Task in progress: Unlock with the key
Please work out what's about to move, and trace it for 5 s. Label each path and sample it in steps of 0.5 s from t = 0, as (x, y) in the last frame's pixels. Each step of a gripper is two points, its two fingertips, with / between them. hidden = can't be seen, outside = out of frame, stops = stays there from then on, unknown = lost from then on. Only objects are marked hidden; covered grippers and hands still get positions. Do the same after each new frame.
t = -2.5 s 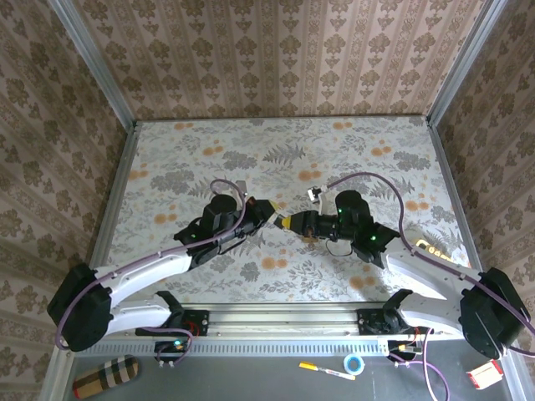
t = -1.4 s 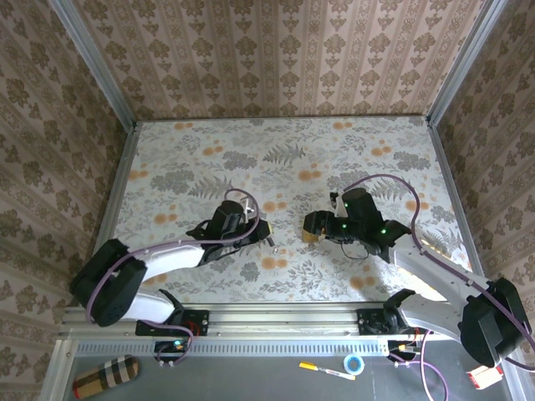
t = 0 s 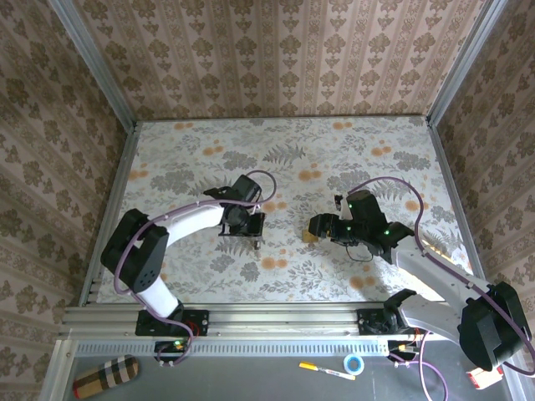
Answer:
small black padlock: (257, 241) (261, 243) (269, 241) (269, 241) (270, 241) (270, 241) (269, 241) hidden hidden hidden (270, 241)
small silver key: (257, 249) (258, 252) (267, 251) (268, 251) (268, 250) (268, 250) (267, 250) hidden hidden hidden (262, 249)
robot's left gripper: (258, 233)/(258, 233) (266, 234)/(266, 234) (274, 233)/(276, 233) (271, 228)/(285, 229) (262, 219)/(278, 218) (232, 226)/(246, 221) (209, 221)/(224, 214) (211, 227)/(226, 220) (214, 233)/(229, 226) (215, 235)/(231, 229) (219, 228)/(240, 227)
robot's right gripper: (309, 227)/(323, 231) (311, 226)/(324, 231) (312, 228)/(326, 233) (314, 230)/(327, 235) (310, 238)/(323, 241) (276, 248)/(282, 248) (273, 247)/(279, 246) (264, 251)/(270, 250) (249, 255)/(257, 253) (257, 248)/(275, 242) (309, 231)/(336, 230)

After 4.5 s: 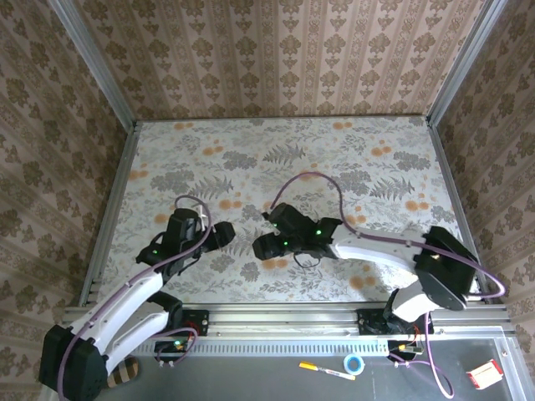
robot's left gripper: (215, 235)/(231, 229) (219, 227)/(240, 227) (252, 228)/(272, 236) (257, 233)/(273, 242) (260, 237)/(273, 244) (260, 237)/(269, 239) (258, 236)/(273, 236) (219, 208)/(247, 203) (142, 212)/(174, 203) (146, 205)/(177, 200) (156, 187)/(185, 185)
robot's right gripper: (258, 248)/(275, 242) (309, 231)/(337, 230) (321, 235)/(350, 236) (324, 237)/(352, 238) (325, 237)/(353, 238) (325, 238)/(354, 240) (326, 239)/(354, 241) (332, 234)/(361, 235) (364, 191)/(396, 197) (361, 195)/(392, 197) (366, 181)/(395, 184)

